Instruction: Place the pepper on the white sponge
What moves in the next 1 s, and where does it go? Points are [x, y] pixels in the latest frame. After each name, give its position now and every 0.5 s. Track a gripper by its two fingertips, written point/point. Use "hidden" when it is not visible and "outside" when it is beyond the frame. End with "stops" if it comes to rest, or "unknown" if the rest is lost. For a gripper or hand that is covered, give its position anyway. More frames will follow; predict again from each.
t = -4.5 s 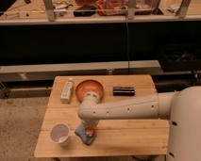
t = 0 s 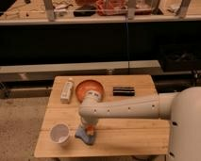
robot's right gripper: [92, 128]/[85, 129] [93, 127]/[83, 130] [98, 126]/[78, 131]

